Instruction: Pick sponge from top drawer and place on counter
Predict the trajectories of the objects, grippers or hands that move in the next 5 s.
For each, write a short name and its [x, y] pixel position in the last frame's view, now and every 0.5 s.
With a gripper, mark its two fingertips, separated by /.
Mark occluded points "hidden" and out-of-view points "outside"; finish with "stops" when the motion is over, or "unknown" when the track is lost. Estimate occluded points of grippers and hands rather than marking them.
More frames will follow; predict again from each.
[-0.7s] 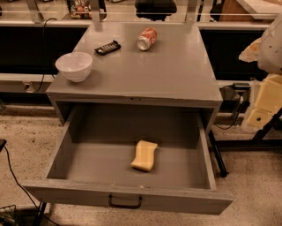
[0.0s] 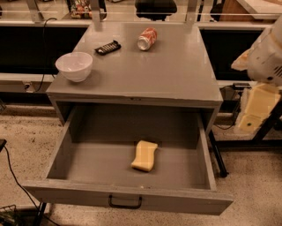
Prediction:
robot gripper with yellow fingers: [231, 66]/[238, 132] [211, 93]/[221, 159] [200, 100]/[212, 166] [199, 102]/[202, 163] [195, 107]/[188, 160] [187, 112]/[171, 160] [171, 119]/[154, 166] [162, 126]/[148, 173] [154, 132]/[141, 179] [146, 139]/[137, 177] [142, 143]/[134, 171]

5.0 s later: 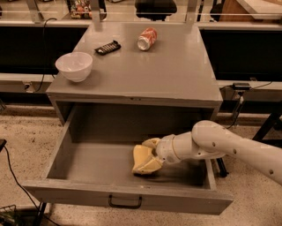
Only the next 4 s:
yellow sponge: [144, 159] [149, 146] [160, 125] [175, 102] [176, 89] [172, 82] [167, 75] [164, 78] [164, 84]
robot gripper with yellow fingers: [142, 143]/[134, 171] [147, 133]/[143, 153] [159, 113]/[155, 131] [173, 90]/[168, 110] [174, 76]/[171, 93] [170, 67]/[169, 77] [165, 57]/[167, 62] [166, 54]/[165, 68] [172, 39]/[163, 82]

